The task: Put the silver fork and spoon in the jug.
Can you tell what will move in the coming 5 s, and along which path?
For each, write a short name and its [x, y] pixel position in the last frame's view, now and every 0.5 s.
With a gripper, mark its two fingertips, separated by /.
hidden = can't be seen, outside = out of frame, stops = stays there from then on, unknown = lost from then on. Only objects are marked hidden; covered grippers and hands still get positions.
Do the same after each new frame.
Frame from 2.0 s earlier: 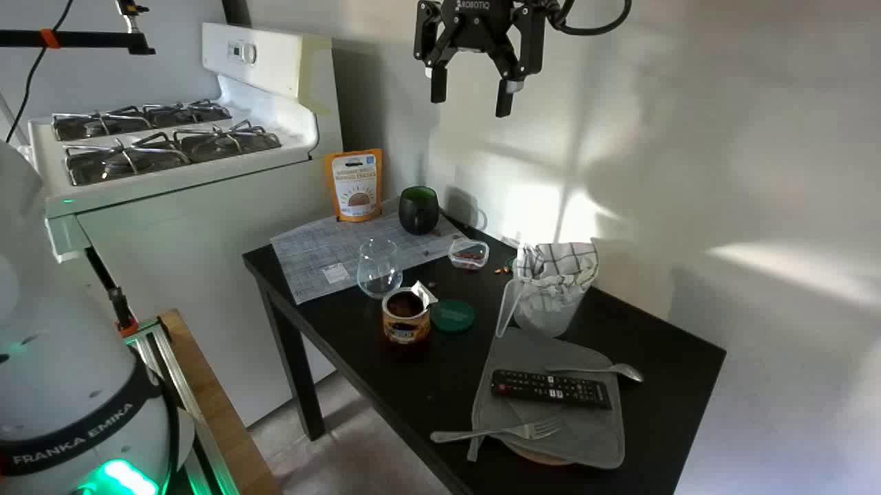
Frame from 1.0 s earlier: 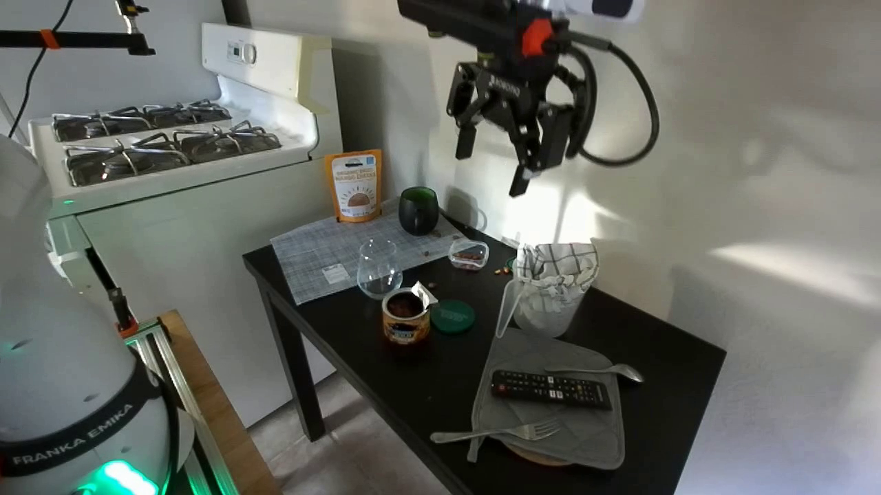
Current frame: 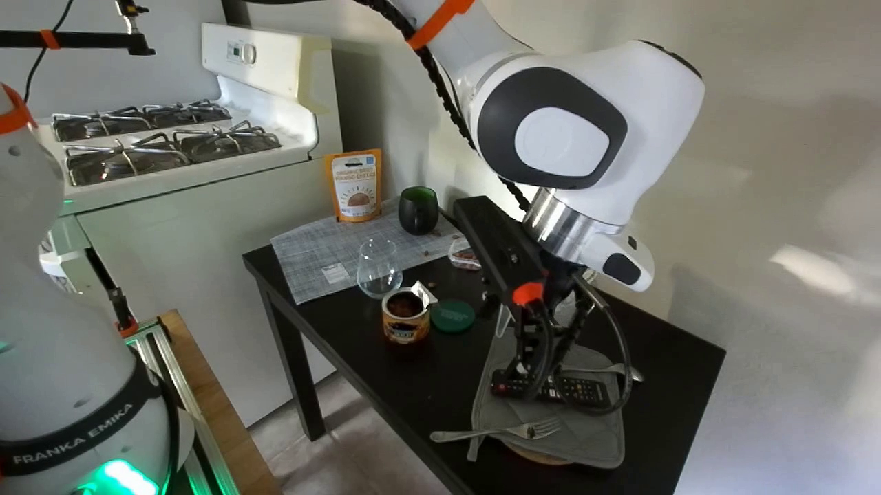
silver fork: [497, 433] [497, 433] [497, 433] [497, 433] [497, 433] [498, 434] [508, 427] [537, 359] [564, 291] [574, 223] [582, 177]
gripper: [510, 378]/[484, 323] [503, 395]/[478, 338] [500, 436]/[482, 375] [519, 441]/[504, 394] [513, 440]/[504, 414] [512, 445]/[508, 434] [515, 439]/[512, 433] [539, 393]/[536, 388] [580, 280]/[576, 276] [594, 179]/[590, 176] [586, 178]/[582, 176]

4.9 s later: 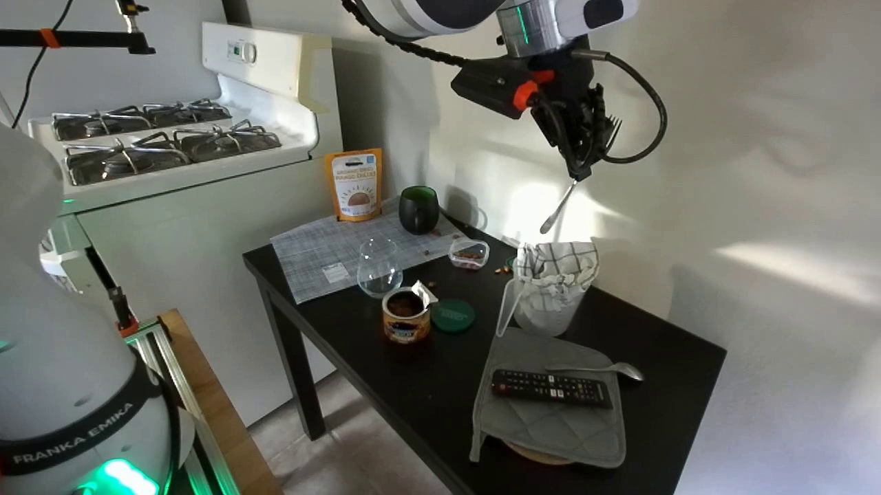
silver fork: [581, 173] [583, 188] [574, 218] [575, 242] [572, 256] [570, 271] [569, 279] stops
gripper: [583, 178]/[580, 176] [584, 192]/[580, 190] [573, 222]/[571, 219] [574, 245]/[571, 242] [565, 273]/[559, 267] [604, 262]/[583, 237] [612, 315]/[589, 265] [637, 338]/[609, 289] [642, 341]/[615, 294] [625, 368]/[605, 327] [610, 374]/[603, 356]

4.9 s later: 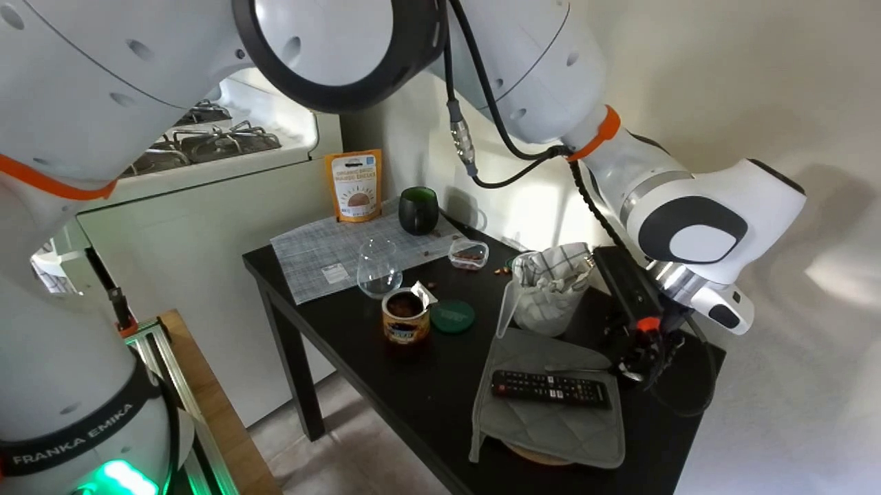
silver spoon: [600, 371] [601, 370] [602, 371] [612, 367] [610, 345] [593, 312] [579, 271] [571, 223] [570, 217] [577, 246] [562, 275]
gripper: [615, 375]/[604, 350] [603, 376]/[597, 361] [600, 384]/[596, 375] [604, 381]/[602, 378] [634, 363]/[631, 359] [619, 320]/[615, 317] [598, 270]/[594, 267] [569, 222]/[565, 220] [572, 213]/[568, 211] [578, 249]/[574, 247] [565, 279]/[562, 277]

